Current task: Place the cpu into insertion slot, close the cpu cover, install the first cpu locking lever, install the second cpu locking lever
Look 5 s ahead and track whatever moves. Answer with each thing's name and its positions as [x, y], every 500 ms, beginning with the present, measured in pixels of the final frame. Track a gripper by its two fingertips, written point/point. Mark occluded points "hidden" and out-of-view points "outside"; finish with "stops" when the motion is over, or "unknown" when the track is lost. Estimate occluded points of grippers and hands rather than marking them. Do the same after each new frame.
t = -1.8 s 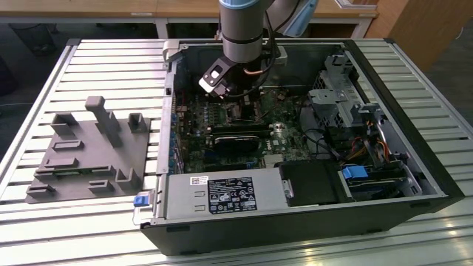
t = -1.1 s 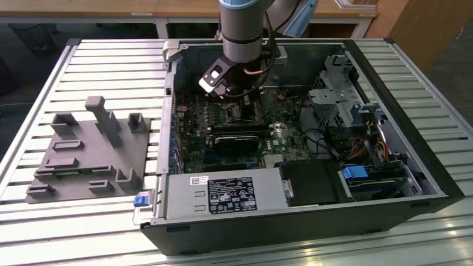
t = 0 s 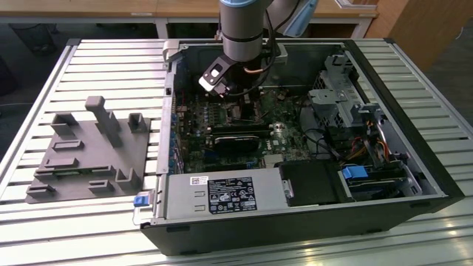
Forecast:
gripper: [245, 125]/[242, 110] [245, 123]/[243, 108] [245, 120]/[243, 110] [245, 117]/[244, 112] [245, 114]/[245, 114] stops

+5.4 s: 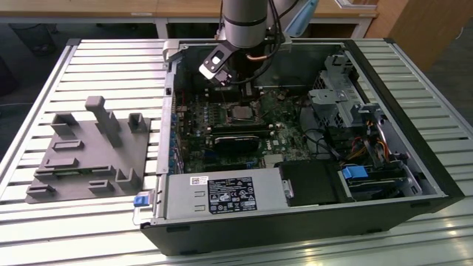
gripper: [245, 111]/[245, 110] [245, 111]/[245, 110] [245, 110]/[245, 110] [245, 109]/[245, 108] [245, 107]/[245, 106] [246, 105]/[246, 105] [246, 104]/[246, 103] [246, 104]/[246, 103] [246, 104]/[246, 104] [249, 104]/[249, 104] [250, 101]/[250, 101]

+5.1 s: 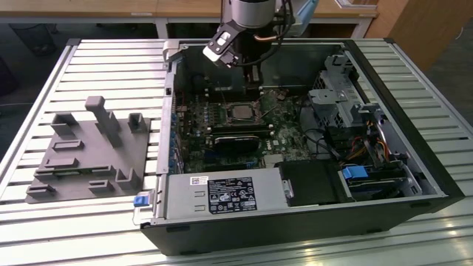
gripper: [250, 101]/[250, 100] [254, 100]/[254, 99] [261, 100]/[261, 99] [266, 100]/[266, 99] [269, 100]/[269, 99] [273, 100]/[272, 99] [275, 100]/[275, 99] [279, 99]/[278, 99] [281, 100]/[281, 99] stops

